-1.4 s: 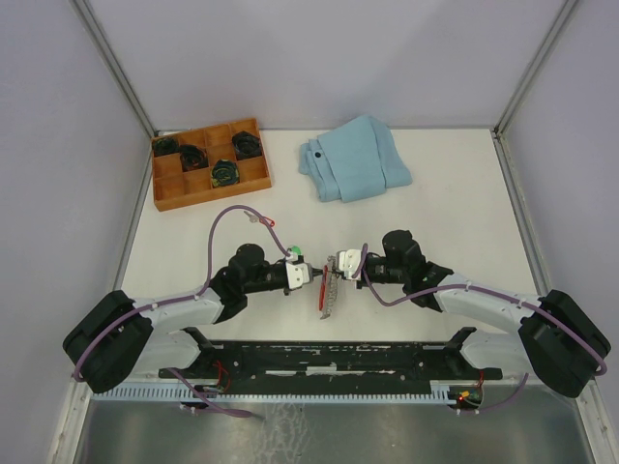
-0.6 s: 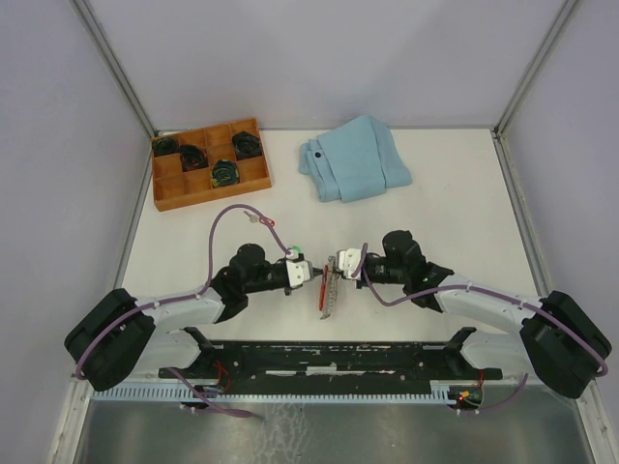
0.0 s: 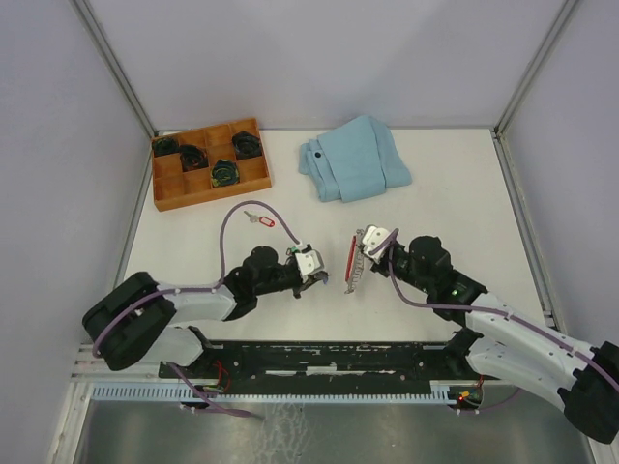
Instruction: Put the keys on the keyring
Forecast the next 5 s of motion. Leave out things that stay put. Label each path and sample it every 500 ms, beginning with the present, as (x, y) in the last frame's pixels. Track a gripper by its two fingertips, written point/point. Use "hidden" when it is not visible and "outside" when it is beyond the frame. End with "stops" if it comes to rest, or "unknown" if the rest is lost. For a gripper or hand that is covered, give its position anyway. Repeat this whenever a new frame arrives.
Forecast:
metal keyring with red handle: (354, 261) (346, 268) (338, 274) (331, 281) (327, 288) (325, 293) (324, 293) (324, 294) (322, 292) stops
key with blue tag: (324, 279) (339, 282) (354, 284) (367, 286) stops
robot's left gripper: (328, 275)/(328, 275) (356, 275)/(356, 275) (323, 253)/(327, 258) (313, 252)/(318, 261) (319, 270)/(321, 278) (320, 272)/(321, 276) (322, 275)/(322, 276) (322, 276)/(322, 276) (319, 276)/(319, 276) (317, 273)/(317, 273) (315, 272)/(315, 272)
robot's right gripper: (358, 246)/(358, 246) (370, 244)/(370, 244) (358, 253)/(358, 253) (332, 266)/(332, 266) (323, 273)/(323, 273) (322, 274)/(322, 274) (321, 275)/(321, 275) (320, 275)/(320, 275) (333, 264)/(339, 250) (365, 263)/(380, 255) (370, 277)/(383, 273)

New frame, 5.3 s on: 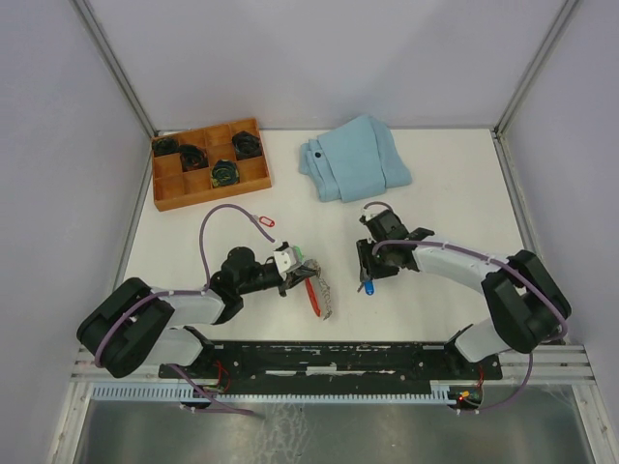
key with blue tag: (367, 286) (361, 289) (358, 290) (358, 290) (361, 289) (371, 285) (384, 280) (366, 290) hidden hidden hidden
robot's right gripper: (361, 279)/(372, 276) (348, 277)/(357, 275) (355, 279)/(362, 274) (355, 277)/(360, 275) (357, 279)/(359, 279) (386, 251)/(386, 251) (389, 263)/(389, 263) (362, 279)/(371, 277) (359, 291)/(371, 287) (352, 295)/(363, 292) (344, 274)/(354, 271)

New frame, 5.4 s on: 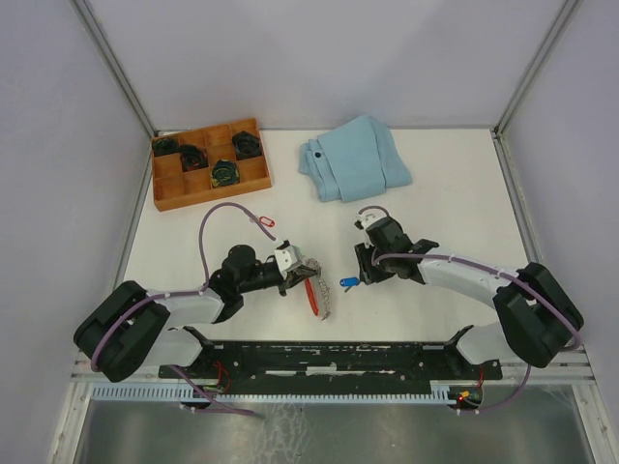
key with blue tag: (349, 283) (348, 284) (345, 287) (344, 289) (344, 293) (343, 295) (348, 293) (357, 288) (377, 269) (372, 263) hidden
robot's right gripper: (360, 278)/(369, 274) (351, 280)/(359, 277) (352, 284)/(355, 283) (350, 288)/(353, 286) (359, 278)/(359, 278) (352, 292)/(360, 287) (339, 296)/(349, 287) (355, 277)/(360, 275) (368, 264)/(385, 262) (377, 277)/(395, 274) (374, 265)/(384, 265)

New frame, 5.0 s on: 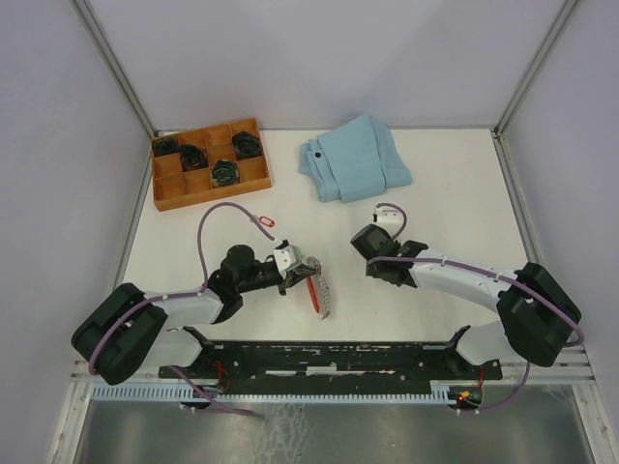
key with blue tag: hidden hidden hidden hidden hidden (360, 266) (357, 277) (358, 284) stops
robot's right gripper: (374, 265)/(384, 265) (380, 264)/(384, 264) (377, 263)/(380, 264) (379, 265)/(379, 265) (380, 264)/(380, 264) (367, 258)/(367, 258) (363, 268)/(363, 268) (358, 275)/(358, 275) (355, 278)/(359, 276) (352, 277)/(355, 275) (358, 277)/(359, 276)

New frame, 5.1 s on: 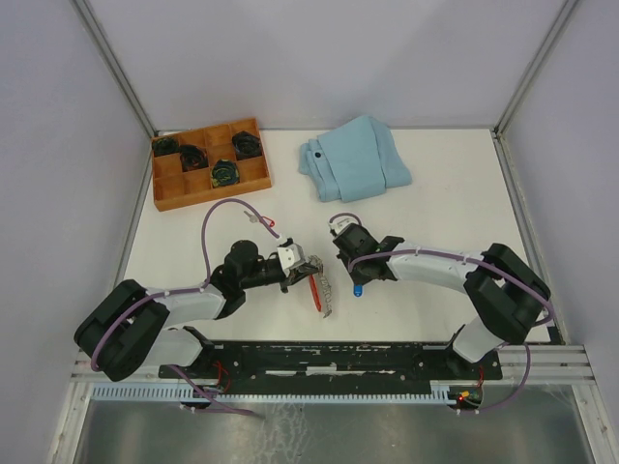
metal keyring with red handle: (320, 286) (320, 286) (321, 288) (321, 294) (321, 301) stops
key with blue tag: (358, 288) (358, 285) (356, 276) (345, 276) (332, 285) hidden hidden hidden (331, 289) stops
robot's left gripper: (318, 269)/(318, 269) (318, 270)/(318, 270) (318, 270)/(318, 270) (322, 280)/(322, 280) (323, 282)/(323, 282) stops
robot's right gripper: (358, 277)/(359, 276) (357, 276)/(357, 276) (359, 263)/(359, 263) (342, 273)/(342, 273) (331, 282)/(331, 282) stops

